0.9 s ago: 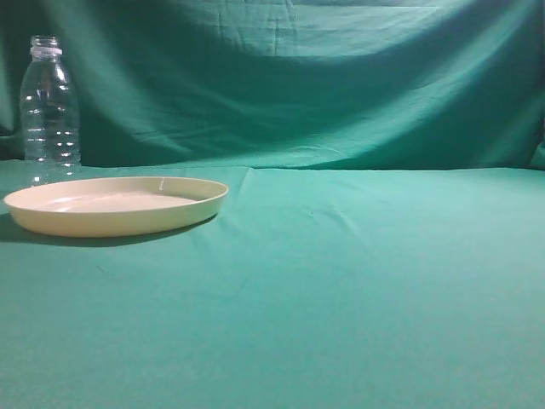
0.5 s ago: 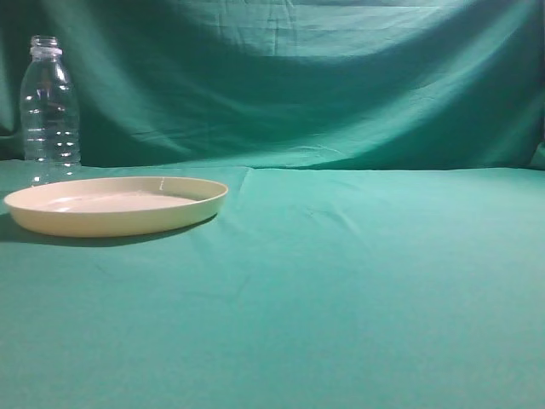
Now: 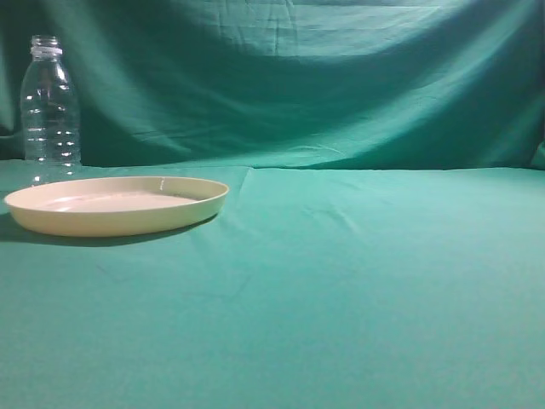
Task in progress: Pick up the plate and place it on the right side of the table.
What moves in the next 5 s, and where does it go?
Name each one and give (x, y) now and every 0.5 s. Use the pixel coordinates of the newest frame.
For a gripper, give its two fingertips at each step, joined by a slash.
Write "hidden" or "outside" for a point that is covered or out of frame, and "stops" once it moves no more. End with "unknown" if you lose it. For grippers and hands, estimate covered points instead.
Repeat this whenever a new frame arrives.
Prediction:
cream round plate: (117, 205) (117, 205) (117, 205) (117, 205) (117, 205) (177, 196) (257, 184) (422, 173) (519, 195) (519, 208) (519, 208)
black robot gripper: outside outside outside (267, 82)/(275, 83) (219, 158)/(262, 158) (259, 170)/(296, 170) (332, 152)/(348, 152) (478, 133)/(483, 133) outside outside outside

